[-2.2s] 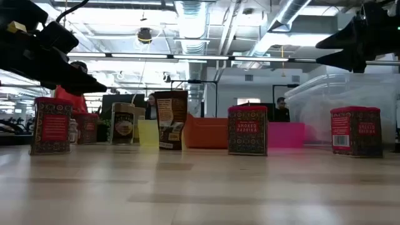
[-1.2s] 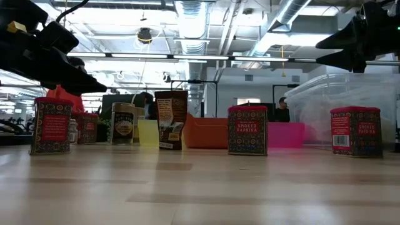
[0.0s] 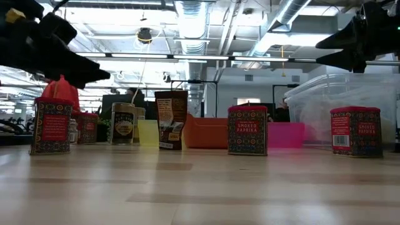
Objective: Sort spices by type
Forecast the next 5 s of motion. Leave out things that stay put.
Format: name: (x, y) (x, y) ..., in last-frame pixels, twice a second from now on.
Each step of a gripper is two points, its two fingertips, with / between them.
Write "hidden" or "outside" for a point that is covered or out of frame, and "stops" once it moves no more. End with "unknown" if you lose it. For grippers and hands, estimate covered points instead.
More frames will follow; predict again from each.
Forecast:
gold-lidded spice jar with black label: (123, 124) (123, 124) (123, 124) (123, 124) (123, 124) (123, 124) (123, 124) (123, 124) (130, 103) (148, 96) (164, 100)
robot's left gripper: (108, 76)/(99, 68) (111, 65)/(103, 54) (123, 61)/(123, 52) (126, 70)/(129, 65) (120, 85)/(125, 85) (123, 97)/(127, 98) (125, 105)/(130, 105) (125, 114)/(129, 116) (120, 101)/(121, 100) (157, 80)/(162, 78) (170, 103)/(176, 103)
robot's right gripper: (314, 46)/(315, 61) (314, 43)/(315, 60) (316, 17)/(315, 39) (291, 40)/(291, 56) (273, 37)/(273, 51) (258, 45)/(258, 62) (254, 57)/(256, 71) (255, 61)/(256, 74) (255, 61)/(257, 75) (254, 65)/(257, 79) (255, 68)/(257, 81)

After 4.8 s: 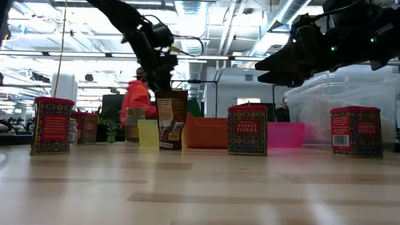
gold-lidded spice jar: (135, 125) (135, 125) (135, 125) (135, 125) (135, 125) (137, 124) (133, 105) (149, 96) (160, 94) (158, 109) (155, 123)
robot's left gripper: (166, 100)/(171, 100) (164, 116)/(172, 119) (156, 97)/(164, 98) (140, 105)/(147, 105) (131, 115)/(138, 115) (133, 115)/(138, 115) (129, 95)/(130, 90) (145, 84)/(145, 79) (156, 89)/(156, 86) (153, 106)/(154, 106) (158, 93)/(159, 94)
robot's right gripper: (254, 67)/(257, 80) (256, 68)/(257, 81) (256, 69)/(258, 82) (257, 72)/(259, 84) (257, 72)/(259, 84) (257, 71)/(258, 84) (256, 71)/(258, 84) (256, 71)/(258, 84) (257, 72)/(259, 84) (257, 72)/(259, 84) (259, 82)/(261, 91)

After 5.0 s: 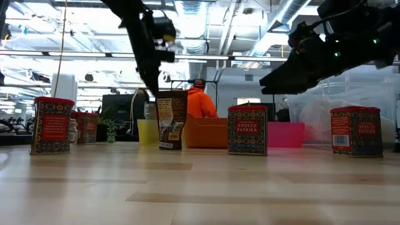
brown spice pouch: (171, 120) (171, 120) (171, 120) (171, 120) (171, 120) (171, 119) (167, 111) (197, 93) (212, 95) (218, 112) (221, 121)
robot's left gripper: (157, 96)/(158, 97) (152, 82)/(148, 82) (174, 82)/(163, 82) (173, 90)/(170, 90) (175, 88)/(171, 87) (173, 110)/(166, 112) (171, 93)/(171, 93) (209, 53)/(209, 53) (216, 98)/(216, 98) (216, 102)/(217, 101) (219, 78)/(217, 74)
robot's right gripper: (259, 82)/(261, 92) (276, 62)/(276, 67) (305, 54)/(303, 63) (308, 57)/(311, 68) (293, 59)/(298, 74) (269, 69)/(278, 80) (270, 69)/(278, 80) (269, 69)/(277, 80) (270, 70)/(278, 81) (270, 73)/(278, 82) (273, 75)/(280, 83)

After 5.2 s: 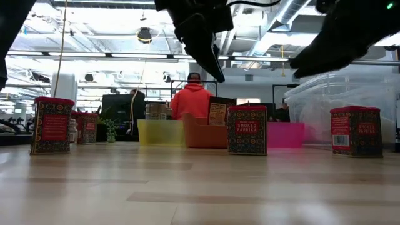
gold-lidded spice jar: hidden hidden hidden hidden hidden hidden hidden hidden hidden (332, 84) (263, 97)
red-lidded smoked paprika tin: (248, 130) (248, 130) (248, 130) (248, 130) (248, 130) (248, 130) (248, 130) (248, 130) (248, 130) (245, 130) (237, 130)
robot's left gripper: (222, 81)/(218, 77) (214, 83)/(210, 82) (194, 82)/(190, 81) (199, 79)/(195, 79) (201, 76)/(198, 77) (200, 77)/(197, 78) (199, 77)/(195, 79) (198, 73)/(193, 73) (185, 56)/(182, 54) (167, 63)/(163, 59) (151, 67)/(146, 63)
robot's right gripper: (291, 65)/(294, 76) (340, 61)/(331, 66) (380, 58)/(370, 70) outside outside outside outside outside outside (331, 83)/(305, 88) (273, 96)/(251, 99)

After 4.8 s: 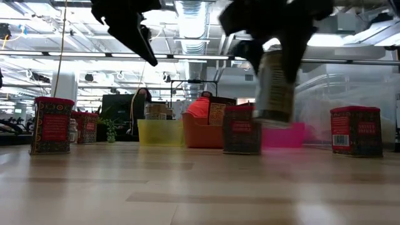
gold-lidded spice jar: (276, 88) (248, 108) (242, 120) (243, 120) (243, 120) (243, 120) (243, 120) (243, 120) (243, 111) (213, 58) (191, 87)
red-lidded smoked paprika tin: (242, 130) (233, 130) stops
robot's left gripper: (156, 64)/(151, 60) (149, 70)/(144, 66) (145, 78)/(141, 75) (173, 59)/(170, 53) (221, 64)/(223, 54) (249, 86)/(255, 74) (248, 96)/(250, 85) (245, 100)/(244, 93) (244, 95)/(243, 90) (213, 47)/(214, 44) (191, 74)/(195, 77)
robot's right gripper: (293, 84)/(268, 90) (266, 100)/(245, 102) (266, 99)/(241, 102) (273, 56)/(262, 67) (262, 60)/(267, 70) (278, 76)/(285, 78) (283, 70)/(291, 75) (283, 70)/(291, 74) stops

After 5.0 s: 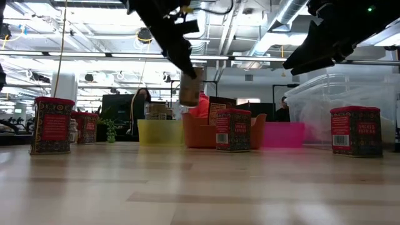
gold-lidded spice jar: (191, 87) (178, 107) (174, 116) (172, 122) stops
red-lidded smoked paprika tin: (52, 126) (52, 126) (52, 126) (52, 126) (52, 126) (52, 126) (52, 126) (53, 126) (53, 126) (126, 105) (186, 65)
robot's left gripper: (191, 74)/(195, 77) (180, 91)/(184, 95) (176, 101)/(181, 106) (151, 84)/(149, 83) (110, 68)/(89, 57) (89, 58)/(51, 51) (71, 89)/(26, 89) (75, 111)/(28, 118) (70, 114)/(36, 118) (133, 97)/(119, 99) (185, 60)/(183, 62)
robot's right gripper: (283, 67)/(291, 73) (282, 66)/(291, 73) (282, 65)/(290, 72) (282, 65)/(290, 72) (279, 68)/(288, 73) (275, 61)/(284, 68) stops

